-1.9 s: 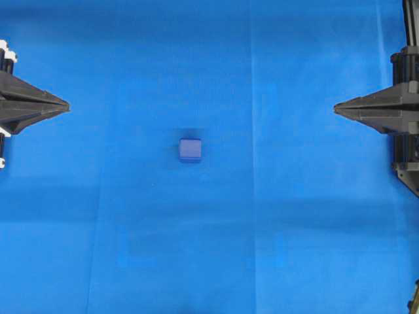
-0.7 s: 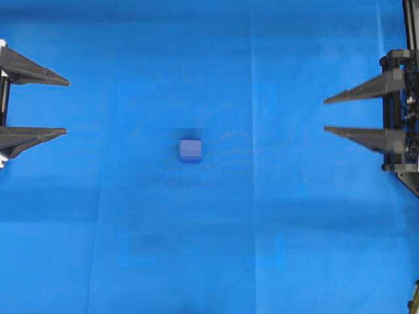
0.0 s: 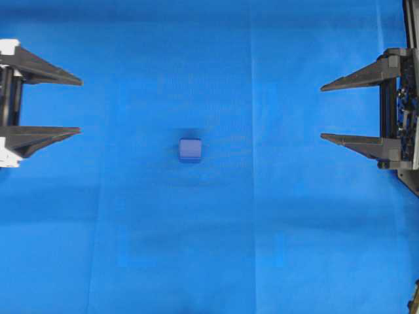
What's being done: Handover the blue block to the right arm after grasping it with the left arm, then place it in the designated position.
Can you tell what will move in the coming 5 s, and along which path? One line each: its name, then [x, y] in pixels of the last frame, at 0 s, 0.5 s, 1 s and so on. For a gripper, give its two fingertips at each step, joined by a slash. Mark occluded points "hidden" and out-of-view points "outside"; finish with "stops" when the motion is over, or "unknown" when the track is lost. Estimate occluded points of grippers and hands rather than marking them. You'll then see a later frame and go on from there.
robot's left gripper: [83, 76]/[77, 136] [155, 75]/[153, 134] [202, 73]/[202, 132] [209, 91]/[211, 145] [203, 112]/[206, 164] [202, 113]/[205, 165] [202, 113]/[205, 165] [202, 113]/[205, 165] [200, 122]/[203, 170] [198, 134]/[201, 178] [199, 139]/[201, 181]

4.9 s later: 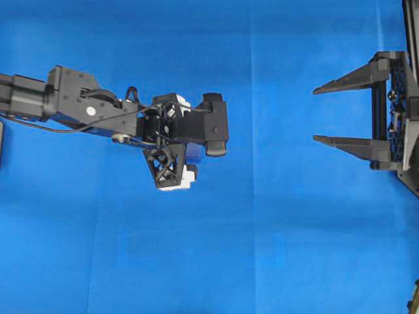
blue block: [190, 150] [190, 150] [190, 150] [187, 148] [181, 141] [178, 136] [176, 131] [174, 127] [174, 127] [177, 125] [174, 119]
robot's left gripper: [199, 138]/[202, 180] [196, 142]/[199, 183] [197, 147]/[198, 170] [194, 145]/[195, 168] [187, 135]/[187, 161] [192, 128]/[192, 157] [183, 119]/[183, 150] [182, 119]/[182, 150] [182, 119]/[182, 150] [189, 117]/[188, 148] [188, 101]/[186, 135]

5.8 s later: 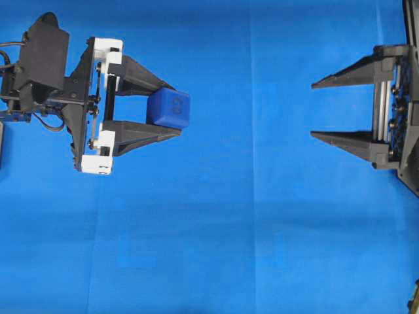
robot's left gripper: [181, 96]/[179, 131] [180, 94]/[178, 129] [180, 95]/[178, 129] [180, 94]/[178, 129] [180, 95]/[178, 129] [179, 95]/[177, 129] [178, 96]/[176, 130] [174, 96]/[172, 130] [174, 96]/[172, 130] [174, 96]/[172, 130] [175, 91]/[171, 144]
robot's right gripper: [313, 143]/[312, 81] [314, 130]/[320, 87] [315, 130]/[327, 99] [316, 130]/[329, 99] [312, 135]/[324, 104] [275, 137]/[277, 107] [204, 139]/[192, 109] [162, 138]/[144, 107] [161, 132]/[145, 108] [159, 129]/[148, 109] [159, 126]/[147, 105]

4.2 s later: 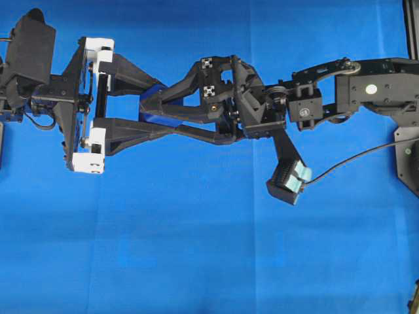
blue block: [161, 106] [161, 106] [161, 106] [169, 106] [193, 106] [215, 107] [226, 110] [235, 111] [236, 108] [237, 111] [250, 123]
robot's left gripper: [174, 96]/[172, 129] [174, 96]/[172, 130] [175, 88]/[170, 149] [159, 88]/[153, 149] [140, 85]/[133, 147] stops
robot's right gripper: [159, 129]/[148, 110] [160, 128]/[148, 107] [159, 126]/[147, 105] [173, 126]/[162, 105] [210, 124]/[202, 103] [211, 129]/[203, 98] [223, 135]/[218, 97] [227, 135]/[224, 97] [227, 131]/[225, 93] [228, 133]/[226, 95] [239, 143]/[240, 108]

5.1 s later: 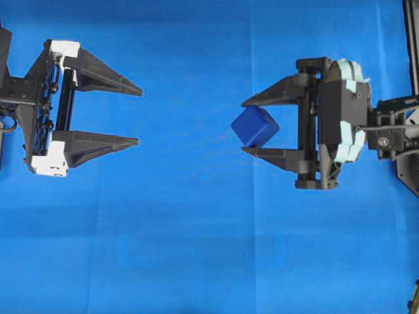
blue block: [255, 126] [261, 131] [262, 132] [244, 141] [218, 151] [203, 155] [200, 158] [200, 160] hidden [223, 152] [223, 152]
robot's right gripper: [243, 146]/[245, 112] [249, 151]/[252, 118] [249, 151]/[252, 118] [235, 166]/[236, 135] [205, 171]/[206, 145] [191, 175]/[193, 151] [188, 178]/[189, 154] [188, 186]/[189, 148] [186, 181]/[189, 144] [190, 166]/[194, 125] [220, 153]/[225, 107]

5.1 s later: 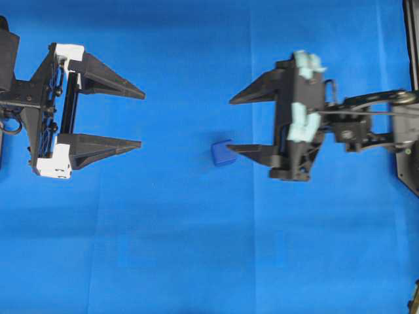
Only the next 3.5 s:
robot's right gripper: [227, 151]/[233, 104] [252, 144]/[258, 96] [265, 146]/[266, 95] [281, 145]/[278, 89] stops

